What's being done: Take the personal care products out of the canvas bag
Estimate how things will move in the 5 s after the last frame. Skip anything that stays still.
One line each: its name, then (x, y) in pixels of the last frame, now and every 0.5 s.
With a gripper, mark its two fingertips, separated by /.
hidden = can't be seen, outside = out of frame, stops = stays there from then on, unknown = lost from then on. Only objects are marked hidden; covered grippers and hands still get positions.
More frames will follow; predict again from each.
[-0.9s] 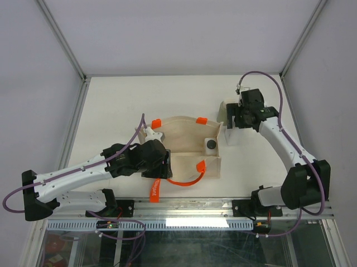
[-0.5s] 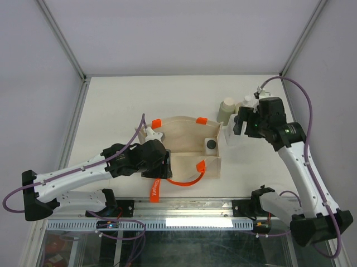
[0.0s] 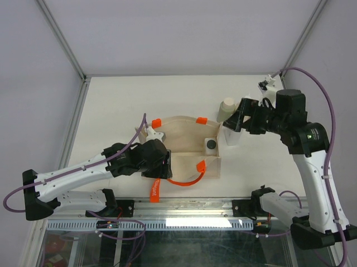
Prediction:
white rectangular bottle with black cap: (210, 149) (210, 149) (210, 149) (210, 149) hidden (208, 147) (204, 140) (205, 130) hidden (263, 125) (255, 129)
robot's right gripper: (224, 124)/(240, 125) (186, 140)/(202, 138) (196, 148)/(216, 144) (202, 149)/(221, 146) (202, 150)/(218, 149) (203, 151)/(213, 150) (197, 141)/(206, 141) (209, 129)/(218, 128) (241, 123)/(253, 121) (258, 121)/(271, 121) (252, 123)/(262, 123)

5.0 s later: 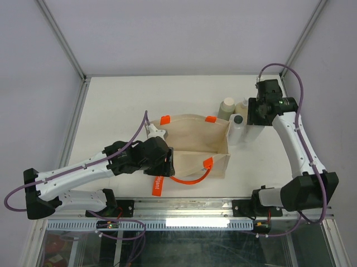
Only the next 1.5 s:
robot's left gripper: (161, 171)/(174, 172) (160, 170)/(173, 171) (156, 164)/(175, 165) (154, 139)/(177, 142)
robot's right gripper: (251, 123)/(262, 123) (248, 127)/(257, 127) (246, 129)/(258, 129) (244, 118)/(262, 120)

